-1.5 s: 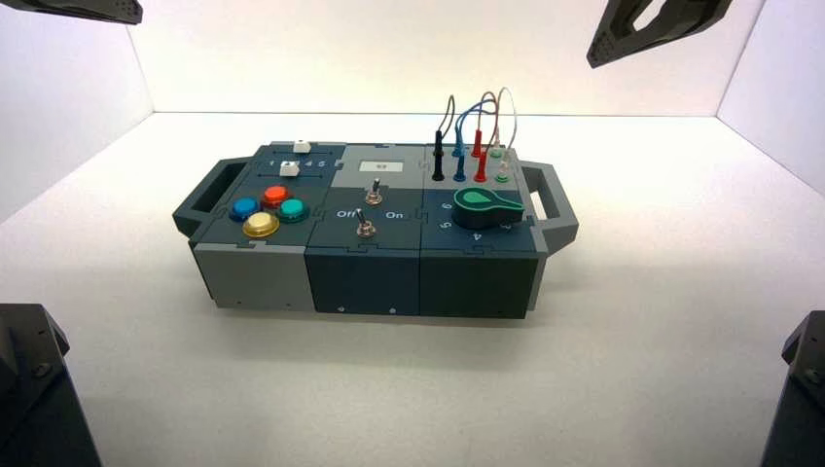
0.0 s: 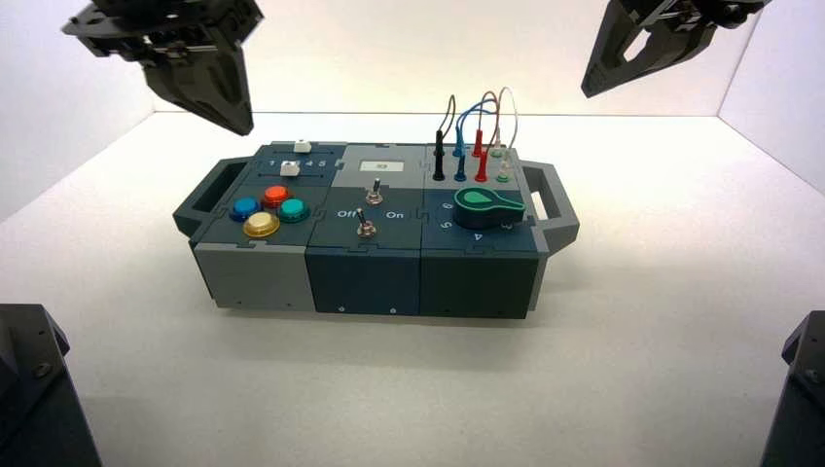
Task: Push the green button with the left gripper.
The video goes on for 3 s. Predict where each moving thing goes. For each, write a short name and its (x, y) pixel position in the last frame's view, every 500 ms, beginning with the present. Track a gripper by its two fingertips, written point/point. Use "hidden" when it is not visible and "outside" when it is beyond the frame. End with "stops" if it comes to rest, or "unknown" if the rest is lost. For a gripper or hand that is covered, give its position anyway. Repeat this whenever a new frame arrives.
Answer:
robot's left gripper: (237, 124)/(237, 124) (268, 187)/(268, 188) (296, 182)/(296, 182) (295, 194)/(295, 194) (301, 200)/(301, 200) (293, 204)/(293, 204) unknown

